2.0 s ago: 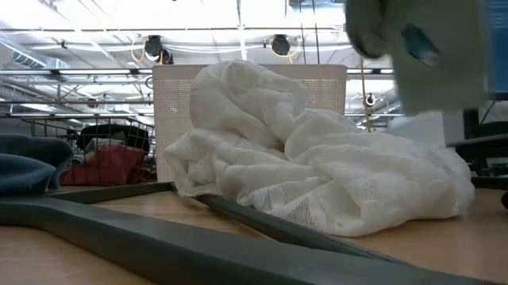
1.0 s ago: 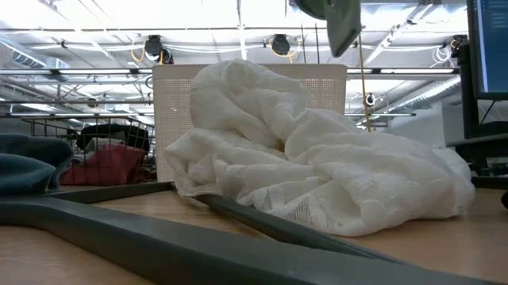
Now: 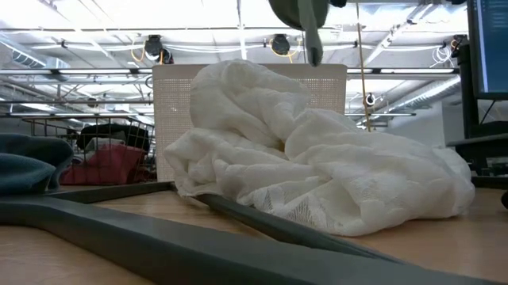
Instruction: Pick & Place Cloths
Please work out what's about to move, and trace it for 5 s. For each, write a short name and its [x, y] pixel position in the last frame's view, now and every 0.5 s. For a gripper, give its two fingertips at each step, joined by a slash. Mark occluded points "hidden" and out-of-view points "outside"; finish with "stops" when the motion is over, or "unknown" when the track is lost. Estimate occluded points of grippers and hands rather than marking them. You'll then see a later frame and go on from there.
green sock: [302, 22] [306, 23] [314, 23] [322, 23] hidden hidden hidden hidden hidden hidden hidden

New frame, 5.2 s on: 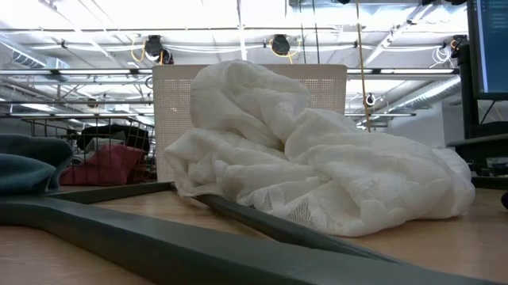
blue cloth: [30, 164] [30, 164] [30, 164] [30, 164] [30, 164] [30, 164] [30, 164] [31, 163] [31, 162] [37, 155] [67, 111]
robot's left gripper: outside outside outside [96, 41]/[107, 32] [81, 93]/[93, 91] [58, 121]/[75, 121] [58, 134]/[78, 134] [37, 149]/[55, 156] [40, 154]/[45, 157] [58, 145]/[58, 145] [116, 43]/[116, 43]

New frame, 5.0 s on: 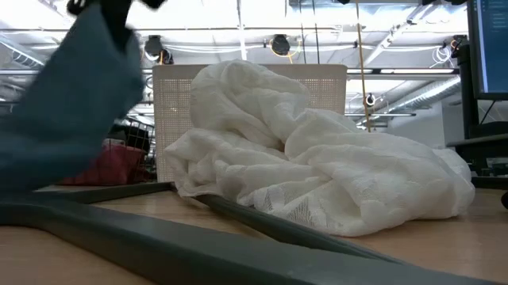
blue cloth: [67, 111] [64, 33] hidden hidden hidden hidden hidden hidden hidden hidden hidden
robot's left gripper: [116, 43]/[116, 43] outside outside outside outside outside outside outside outside outside outside

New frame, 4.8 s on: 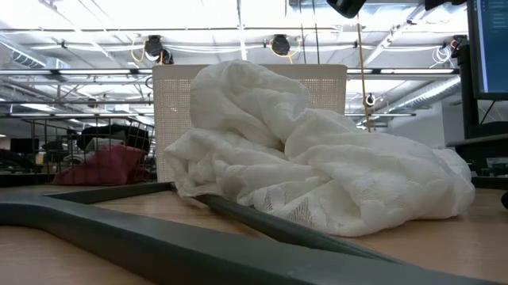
black cloth: [505, 200] [505, 200] [505, 200] [505, 200] [505, 200] [505, 200] [505, 200] [505, 201] [503, 200] [504, 193] [494, 85]

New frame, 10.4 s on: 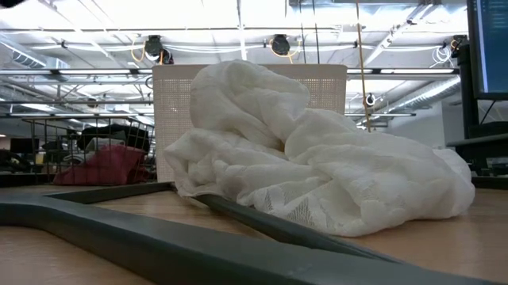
white lace cloth: [311, 160] [311, 160] [311, 160] [311, 160] [311, 160] [311, 160] [311, 160] [311, 160] [311, 160] [313, 162] [319, 170]
robot's right gripper: outside outside outside outside outside outside outside/[335, 9] [379, 29]/[353, 42] [315, 42]/[290, 59] [294, 136]/[274, 137] [321, 243]/[297, 221]

